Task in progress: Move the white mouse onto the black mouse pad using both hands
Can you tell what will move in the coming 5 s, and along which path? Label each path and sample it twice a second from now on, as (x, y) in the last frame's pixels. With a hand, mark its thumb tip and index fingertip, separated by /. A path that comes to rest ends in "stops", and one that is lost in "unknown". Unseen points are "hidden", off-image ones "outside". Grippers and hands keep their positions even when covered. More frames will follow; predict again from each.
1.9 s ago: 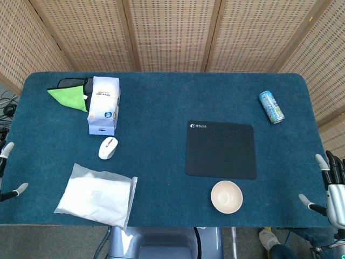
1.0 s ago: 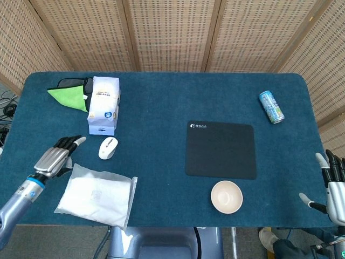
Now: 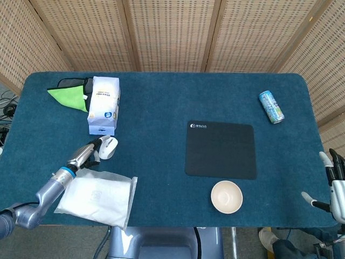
white computer mouse: (108, 148) (111, 150) (116, 153) (117, 154) hidden hidden hidden hidden (140, 145) (161, 153) (170, 154)
left robot hand: (95, 152)/(109, 136) (96, 159)/(112, 142) (100, 161)/(115, 143) (97, 164)/(117, 143) (104, 165)/(126, 152) (112, 163)/(133, 157) (115, 162)/(133, 156) (118, 157)/(134, 151) (138, 152)/(154, 144) (161, 159)/(176, 153) (171, 161)/(190, 156)
right robot hand: (302, 193)/(321, 152) (302, 193)/(320, 153) (302, 194)/(321, 153) (303, 193)/(322, 153) (305, 191)/(324, 151) (308, 189)/(329, 149) (311, 188)/(333, 149) (311, 188)/(334, 149) (312, 188)/(335, 148) (316, 188)/(341, 149) (318, 188)/(343, 149)

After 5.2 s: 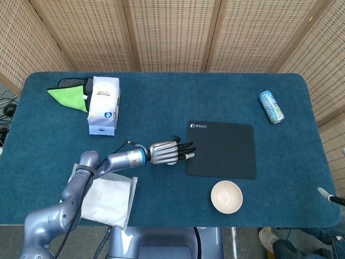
white computer mouse: (170, 153) (170, 153) (170, 153) (170, 153) (170, 153) (170, 153) hidden hidden (181, 156) (188, 159) (188, 159)
left robot hand: (172, 160)/(194, 155) (154, 147)/(176, 133) (85, 148)/(95, 117) (30, 166)/(17, 124) (26, 168)/(12, 126) (27, 167)/(12, 125) (28, 166)/(14, 124) (30, 166)/(17, 125) (32, 167)/(21, 126) (35, 169)/(26, 127) (36, 170)/(26, 128)
right robot hand: (319, 188)/(343, 149) (315, 189)/(339, 150) (300, 184)/(312, 144) (258, 167)/(249, 139) (195, 165)/(184, 150) (164, 166)/(155, 159) (159, 162)/(150, 157) (165, 160)/(156, 151) (180, 159)/(171, 145) (199, 162)/(185, 143) (203, 169)/(182, 146)

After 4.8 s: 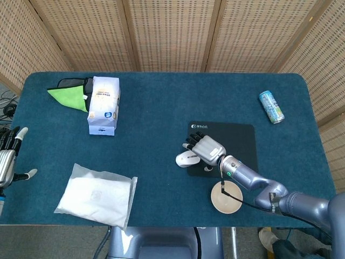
white computer mouse: (188, 159) (188, 159) (189, 161) (190, 161) (206, 154) (222, 158) (228, 158) (227, 152) stops
left robot hand: (36, 170)/(27, 128) (36, 170)/(26, 128) (35, 169)/(25, 127) (36, 170)/(27, 128) (38, 170)/(30, 130) (38, 169)/(30, 129) (38, 169)/(31, 129) (38, 168)/(31, 128) (38, 168)/(30, 128) (40, 172)/(33, 131) (42, 179)/(34, 137)
right robot hand: (205, 169)/(183, 145) (199, 170)/(180, 149) (192, 169)/(177, 153) (195, 168)/(177, 154) (205, 162)/(192, 155) (219, 166)/(207, 163) (225, 166)/(214, 164) (225, 162)/(213, 160) (223, 161)/(206, 157) (233, 142)/(213, 130) (260, 152)/(248, 123)

